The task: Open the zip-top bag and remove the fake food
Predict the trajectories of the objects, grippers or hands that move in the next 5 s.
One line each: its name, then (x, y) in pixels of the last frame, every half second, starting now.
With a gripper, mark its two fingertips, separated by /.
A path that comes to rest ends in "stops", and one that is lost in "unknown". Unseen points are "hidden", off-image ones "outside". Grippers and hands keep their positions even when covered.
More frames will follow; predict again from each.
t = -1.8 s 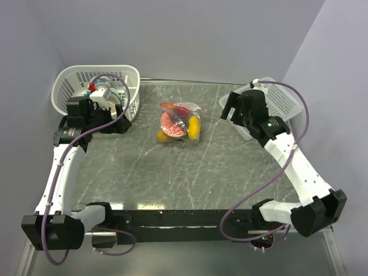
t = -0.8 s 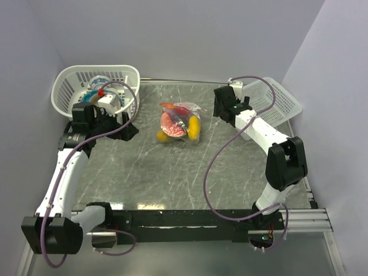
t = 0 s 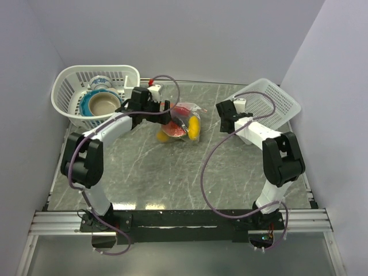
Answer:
clear zip-top bag with orange zipper: (180, 122) (183, 124) (178, 130) (166, 140) (153, 150) (151, 152) (155, 152) (169, 148) (170, 153) (169, 157) (165, 160)
shallow white perforated basket: (261, 110) (264, 124) (253, 137) stops
orange-red toy tomato: (170, 109) hidden hidden hidden hidden hidden hidden (151, 138) (153, 145) (151, 150) (148, 156)
red toy apple: (182, 112) (184, 113) (180, 121) hidden hidden hidden hidden hidden hidden hidden (160, 162)
dark toy grape bunch: (182, 122) (185, 123) (182, 131) hidden hidden hidden hidden hidden hidden hidden hidden
yellow toy mango: (194, 128) (197, 129) (190, 138) (177, 149) (164, 160) (162, 163) (166, 162) (183, 156) (186, 162) (185, 165) (184, 167)
toy watermelon slice: (173, 127) (179, 132) (174, 141) (161, 153) (148, 164) (146, 167) (149, 167) (165, 161) (167, 166) (166, 169) (164, 173)
purple toy eggplant: (175, 117) hidden (180, 127) (166, 141) (152, 155) (151, 156) (153, 156) (161, 157) (164, 163) (163, 167) (161, 170)
robot's left gripper: (157, 115)/(172, 119) (168, 120)/(182, 126) (169, 132)/(172, 134) (145, 156)/(147, 159) (140, 163)/(142, 167) (140, 165)/(142, 168) (138, 160)/(145, 172) (145, 124)/(158, 141) (154, 134)/(161, 153) (147, 126)/(151, 148) (154, 140)/(154, 152)
robot's right gripper: (230, 130)/(247, 132) (227, 140)/(238, 143) (212, 156)/(225, 159) (200, 142)/(217, 146) (169, 137)/(182, 140) (160, 131)/(170, 133) (167, 136)/(167, 136) (161, 136)/(161, 136) (166, 140)/(166, 140) (166, 143)/(166, 143) (164, 147)/(164, 147)

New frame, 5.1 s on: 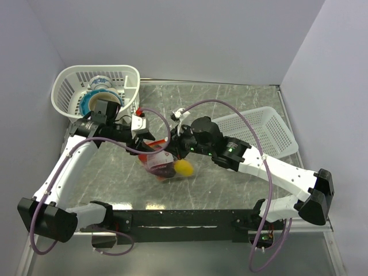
clear zip-top bag with orange zipper: (165, 160) (163, 163) (156, 162) (144, 168) (144, 163) (144, 168) (145, 172) (145, 173) (145, 173) (146, 173) (150, 176)
orange-red toy tomato: (147, 156) (144, 157) (138, 159) (128, 162) (129, 161) (127, 165) (126, 169) (127, 168) (126, 169) (127, 169) (131, 171)
red toy apple: (160, 162) (159, 163) (154, 163) (148, 168) (148, 156) (149, 163) (149, 170) (149, 171) (148, 173) (149, 173) (152, 175)
yellow toy mango: (183, 167) (182, 168) (179, 164) (167, 180) (169, 167) (169, 172) (169, 178) (168, 180) (168, 182) (169, 181) (173, 182)
toy watermelon slice: (163, 173) (162, 175) (158, 174) (142, 184) (148, 175) (146, 181) (145, 187) (144, 187) (143, 189) (144, 188) (149, 191)
purple toy eggplant: (161, 171) (159, 172) (154, 171) (140, 179) (145, 173) (143, 178) (141, 183) (141, 184) (140, 185) (142, 185) (145, 187)
robot's left gripper: (155, 140)/(155, 151) (156, 145)/(156, 145) (149, 146)/(149, 146) (146, 146)/(146, 146) (146, 147)/(146, 147) (144, 150)/(144, 150) (144, 151)/(144, 151) (144, 153)/(144, 153) (144, 153)/(144, 153) (144, 154)/(144, 154) (148, 145)/(147, 160)
robot's right gripper: (164, 148)/(164, 148) (162, 150)/(162, 150) (164, 147)/(171, 140) (161, 158)/(168, 145) (155, 160)/(161, 146) (152, 158)/(157, 146) (150, 154)/(150, 152) (152, 157)/(154, 151) (154, 161)/(157, 154) (154, 161)/(155, 156) (155, 161)/(155, 161)

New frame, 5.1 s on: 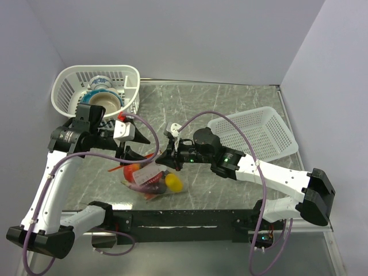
clear zip-top bag with orange zipper: (151, 177) (151, 177) (152, 178) (152, 178) (153, 178) (153, 177) (151, 177) (150, 176) (156, 171) (165, 163) (162, 148)
orange-red toy tomato: (132, 172) (132, 173) (132, 173) (132, 174) (133, 173) (134, 173) (131, 174) (131, 175) (137, 168) (148, 162) (145, 145)
red toy apple: (153, 176) (153, 176) (152, 176) (152, 176) (154, 176) (154, 175) (152, 175) (152, 174) (159, 169) (169, 161) (165, 147)
dark toy grape bunch: (163, 179) (163, 178) (164, 177) (164, 177) (165, 177) (165, 176) (164, 174) (163, 173) (170, 171) (179, 164) (175, 150)
yellow toy mango: (174, 183) (174, 182) (175, 181) (175, 180) (176, 181) (176, 181) (175, 178) (174, 176) (181, 174) (190, 166) (185, 152)
small yellow-orange toy fruit: hidden hidden hidden hidden hidden hidden hidden hidden hidden (159, 181) (154, 164)
toy watermelon slice: (150, 191) (151, 192) (153, 192) (153, 192) (154, 193) (154, 193) (154, 192) (154, 191) (158, 186) (169, 180) (163, 163)
purple toy eggplant: (146, 188) (147, 188) (148, 189) (148, 189) (148, 188) (148, 188) (148, 188) (149, 187) (153, 182) (164, 175) (160, 159)
robot's left gripper: (150, 143)/(149, 159) (158, 142)/(156, 155) (158, 149)/(157, 153) (155, 152)/(154, 157) (156, 152)/(156, 154) (154, 155)/(154, 155) (153, 154)/(153, 155) (152, 155)/(152, 155) (153, 153)/(153, 153) (146, 154)/(146, 154) (123, 146)/(123, 146)
robot's right gripper: (155, 161)/(155, 161) (154, 162)/(154, 162) (153, 161)/(153, 161) (153, 160)/(153, 160) (153, 160)/(153, 160) (154, 158)/(154, 157) (150, 158)/(152, 154) (149, 157)/(149, 157) (162, 149)/(162, 149) (176, 137)/(176, 137) (177, 127)/(177, 127)

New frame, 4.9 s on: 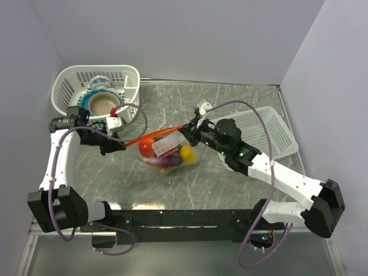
clear zip-top bag with orange zipper: (164, 150) (153, 139) (159, 151) (166, 161) (174, 175) (178, 177) (179, 177) (177, 175) (167, 171) (159, 170) (158, 170)
orange-red toy tomato: (147, 147) (136, 138) (147, 150) (158, 164) (176, 181) (189, 189) (188, 188) (190, 186) (182, 183) (173, 179) (170, 178)
red toy apple: (167, 149) (157, 139) (164, 144) (171, 153) hidden (194, 171) (194, 172) (195, 172) (185, 167) (176, 164) (174, 164)
dark toy grape bunch: (177, 152) (165, 143) (153, 139) (161, 150) (172, 161) (177, 167) (177, 167) (176, 165) (168, 164) (160, 163) (159, 164)
yellow toy mango: (187, 155) (175, 143) (173, 143) (178, 149) (179, 151) (183, 155) (183, 155) (182, 154) (172, 150) (163, 151) (162, 151)
small yellow-orange toy fruit: (156, 166) (144, 157) hidden (147, 170) (149, 171) (154, 174) (154, 173) (153, 171) (143, 167) (135, 170) (133, 171)
toy watermelon slice: (166, 166) (153, 155) hidden hidden (164, 160) (168, 164) (169, 164) (168, 163) (160, 161) (150, 162) (148, 163)
purple toy eggplant: (162, 161) (151, 151) hidden hidden (168, 175) (176, 184) (176, 184) (176, 183) (168, 179) (160, 177) (158, 177)
robot's left gripper: (125, 147)/(125, 147) (114, 137)/(114, 137) (130, 160)/(130, 160) (146, 164)/(145, 168) (146, 158)/(146, 162) (157, 156)/(158, 158) (157, 156)/(161, 166) (161, 165)/(161, 165) (150, 159)/(150, 159) (139, 164)/(139, 164) (139, 163)/(139, 163)
robot's right gripper: (178, 127)/(178, 127) (168, 117)/(168, 117) (174, 150)/(184, 142) (175, 170)/(184, 162) (171, 170)/(180, 164) (186, 190)/(194, 184) (187, 195)/(197, 189) (187, 195)/(197, 189) (186, 196)/(199, 188) (178, 194)/(195, 183) (168, 187)/(185, 175)

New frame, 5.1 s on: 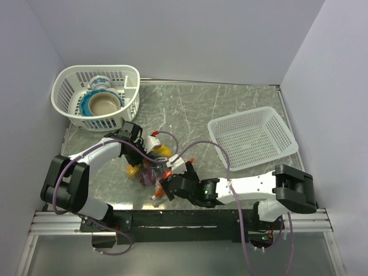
orange-red toy tomato: (170, 178) hidden (193, 151) hidden hidden (250, 134) (255, 130) (250, 138) (248, 137) stops
red toy apple: (174, 164) hidden (171, 165) (171, 164) (172, 164) (171, 163) hidden hidden hidden (205, 143) hidden
yellow toy mango: (162, 151) (160, 152) (158, 151) (157, 151) stops
robot's right gripper: (167, 186)/(184, 175) (163, 185)/(176, 176) (188, 153)/(203, 148) (219, 147)/(235, 150) (208, 145)/(227, 146) (183, 180)/(196, 173) (162, 177)/(179, 167) (163, 172)/(179, 162) (170, 174)/(181, 167) (207, 147)/(221, 147) (217, 147)/(237, 150)

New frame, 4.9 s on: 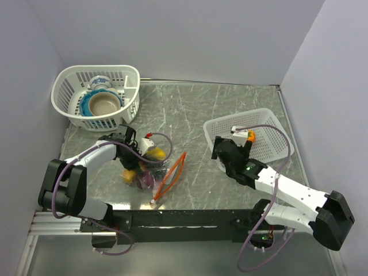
dark toy grape bunch: (154, 168) (154, 168) (154, 168) hidden hidden (161, 166) (190, 157) (218, 140) hidden hidden (239, 161)
robot's right gripper: (218, 148)/(237, 151) (187, 168)/(197, 163) (163, 178)/(174, 170) (153, 181)/(166, 169) (160, 174)/(160, 174) (167, 171)/(167, 171) (193, 160)/(193, 160) (233, 142)/(233, 142) (212, 147)/(233, 148) (174, 178)/(190, 170) (156, 180)/(173, 170)

